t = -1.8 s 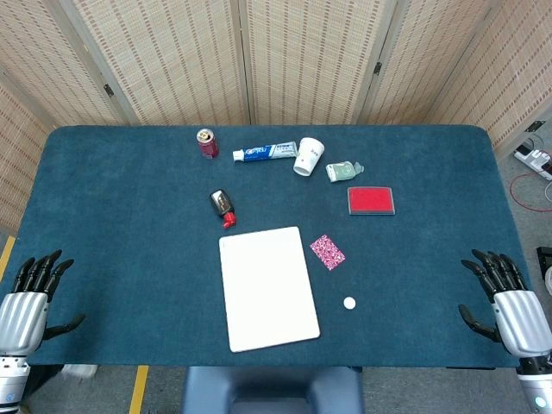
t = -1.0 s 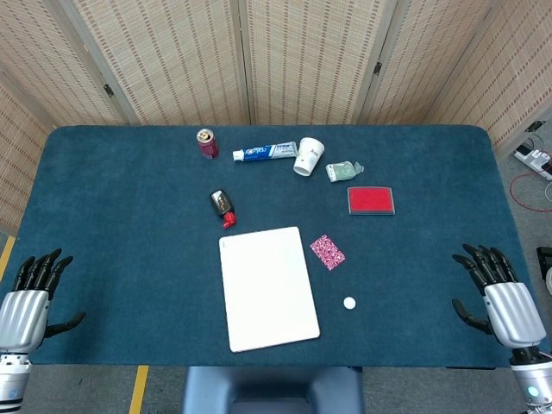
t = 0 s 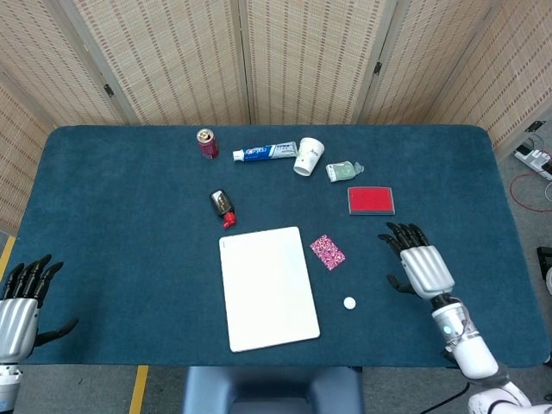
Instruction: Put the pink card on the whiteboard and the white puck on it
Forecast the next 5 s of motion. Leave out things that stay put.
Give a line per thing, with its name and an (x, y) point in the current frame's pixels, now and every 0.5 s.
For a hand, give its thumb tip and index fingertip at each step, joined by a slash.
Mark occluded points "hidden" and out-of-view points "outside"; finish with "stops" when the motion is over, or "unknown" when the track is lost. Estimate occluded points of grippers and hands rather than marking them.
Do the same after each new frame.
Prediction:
pink patterned card: (328, 253) (328, 253) (328, 253) (328, 253) (328, 253) (330, 250) (330, 249) (330, 249) (335, 247) stops
left robot hand: (78, 319)/(62, 263) (74, 322)/(58, 266) (72, 323)/(55, 267) (70, 323)/(52, 267) (70, 323)/(52, 267) (72, 323)/(54, 267) (73, 323)/(56, 267) (69, 326)/(52, 270) (70, 326)/(53, 270) (71, 326)/(54, 270) (73, 327)/(57, 271)
right robot hand: (388, 276)/(379, 235) (353, 272)/(342, 226) (336, 270)/(325, 224) (328, 269)/(315, 223) (327, 268)/(314, 223) (342, 263)/(330, 217) (337, 263)/(326, 216) (329, 265)/(318, 220) (342, 262)/(332, 218) (352, 261)/(344, 222) (348, 263)/(344, 231)

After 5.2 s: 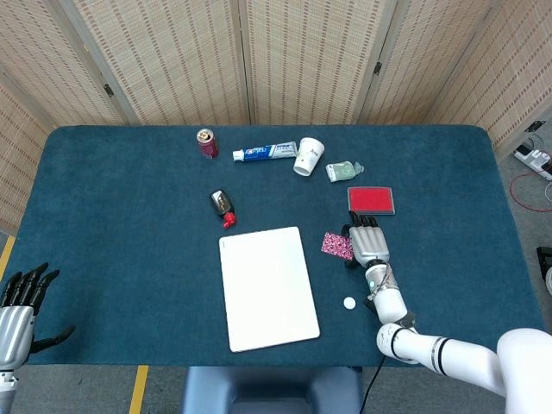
pink patterned card: (338, 246) (338, 246) (336, 251) (336, 254) (336, 254) (336, 255) (315, 263) (280, 279) stops
right robot hand: (346, 263)/(342, 231) (341, 261)/(338, 231) (342, 265)/(339, 236) (341, 267)/(337, 237) (341, 267)/(338, 239) (342, 268)/(339, 240) (323, 276)/(317, 248) (291, 290)/(281, 263) (310, 292)/(294, 257) (352, 310)/(338, 279) (354, 316)/(342, 291)

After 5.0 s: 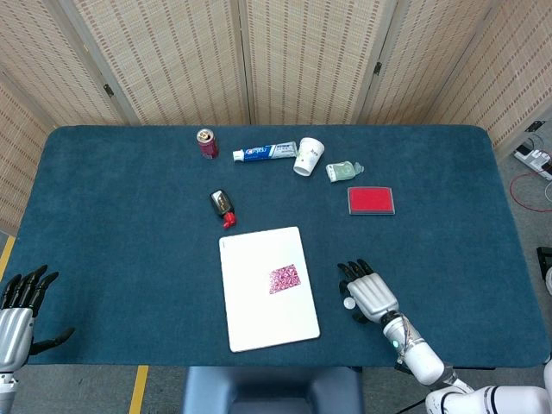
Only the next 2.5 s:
small white puck: (349, 303) (349, 303) (349, 301) (324, 287) (289, 280) (285, 278)
right robot hand: (354, 316)/(342, 291) (353, 311)/(344, 292) (351, 309)/(344, 292) (327, 296)/(319, 278) (295, 287)/(284, 265) (298, 281)/(279, 241)

